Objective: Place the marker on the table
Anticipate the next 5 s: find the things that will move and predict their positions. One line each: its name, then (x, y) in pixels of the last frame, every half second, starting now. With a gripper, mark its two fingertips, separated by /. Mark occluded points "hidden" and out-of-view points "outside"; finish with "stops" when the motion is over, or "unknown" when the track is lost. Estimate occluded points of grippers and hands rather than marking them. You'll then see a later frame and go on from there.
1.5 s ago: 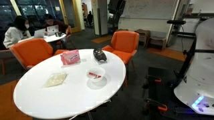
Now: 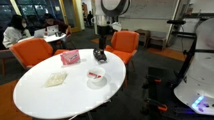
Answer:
red and white marker: (95, 75) (95, 75) (95, 75) (95, 75) (95, 75) (95, 75) (94, 74) (100, 67) (108, 59) (109, 61) (108, 64)
gripper: (104, 48)/(102, 54) (99, 59)/(100, 66) (98, 60)/(100, 66) (97, 65)/(98, 72) (96, 72)/(96, 75) (93, 73)/(94, 76) (92, 74)/(92, 76) (95, 63)/(95, 65) (106, 56)/(106, 57) (107, 64)/(107, 65) (106, 65)/(105, 68)

